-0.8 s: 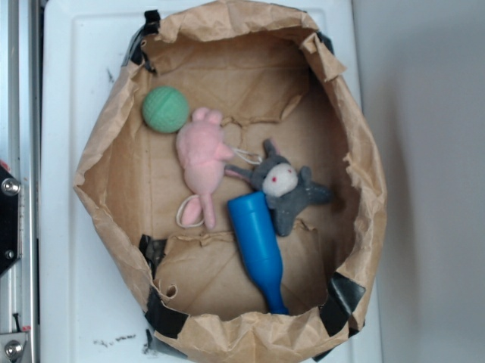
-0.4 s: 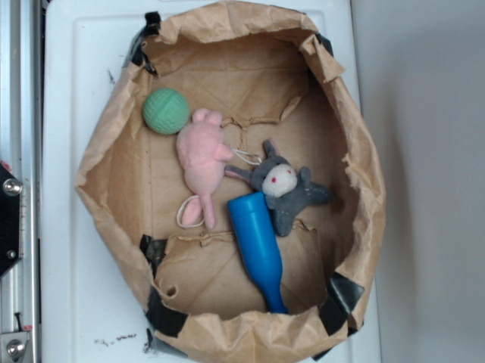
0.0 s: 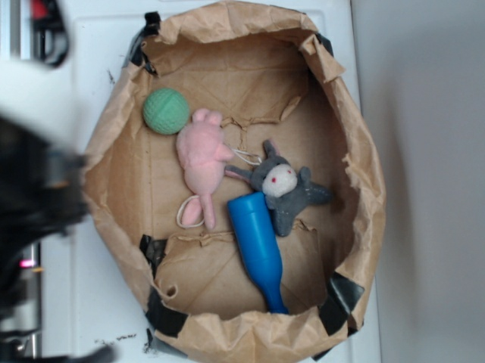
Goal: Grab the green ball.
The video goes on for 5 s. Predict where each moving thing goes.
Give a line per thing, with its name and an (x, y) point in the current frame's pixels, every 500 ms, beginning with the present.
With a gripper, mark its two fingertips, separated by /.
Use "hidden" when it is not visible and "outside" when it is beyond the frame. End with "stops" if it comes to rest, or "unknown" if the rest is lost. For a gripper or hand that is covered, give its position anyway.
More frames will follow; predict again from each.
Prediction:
black robot gripper: outside (199, 261)/(224, 181) (208, 221)/(239, 144) (178, 168)/(210, 96) (153, 138)/(185, 76) (140, 145)/(176, 86) (140, 146)/(176, 87) (160, 136)/(192, 80) (172, 130)/(200, 76) (164, 135)/(192, 83) (154, 141)/(179, 92)

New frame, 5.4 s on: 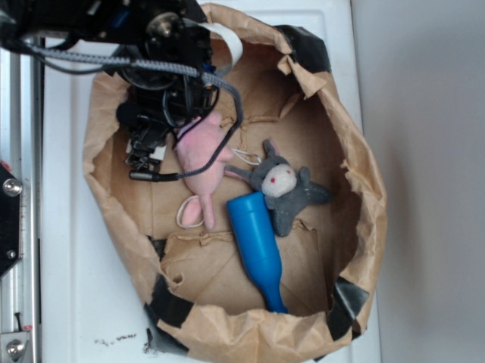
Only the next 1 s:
green ball: hidden (140, 113) (163, 79)
black robot gripper: (154, 138)/(174, 95) (137, 136)/(156, 89) (161, 101)/(170, 47)

